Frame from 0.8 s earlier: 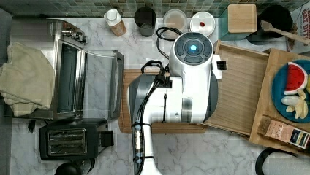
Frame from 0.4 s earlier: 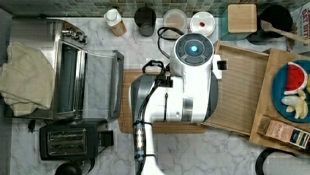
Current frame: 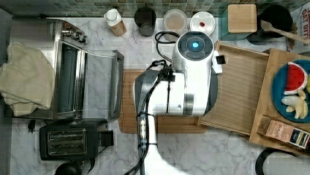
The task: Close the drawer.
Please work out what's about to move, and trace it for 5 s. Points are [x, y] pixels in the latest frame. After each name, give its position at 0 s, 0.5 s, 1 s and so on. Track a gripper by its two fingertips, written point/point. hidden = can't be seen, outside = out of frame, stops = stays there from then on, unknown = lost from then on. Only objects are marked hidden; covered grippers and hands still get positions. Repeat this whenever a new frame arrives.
wooden drawer with black handle: [233, 89] [233, 89] [233, 89] [233, 89] [233, 89] [233, 89] [234, 89] [239, 90] [252, 93] [267, 97] [277, 99]
gripper: [186, 84]/[182, 81] [184, 71]/[181, 69] [186, 75]/[182, 73] [190, 69]/[186, 67] [190, 70]/[186, 69] [190, 67]/[187, 65] [195, 71]/[192, 70] [199, 73]/[195, 72] [212, 73]/[208, 73] [233, 79]/[229, 78] [246, 82]/[242, 82]

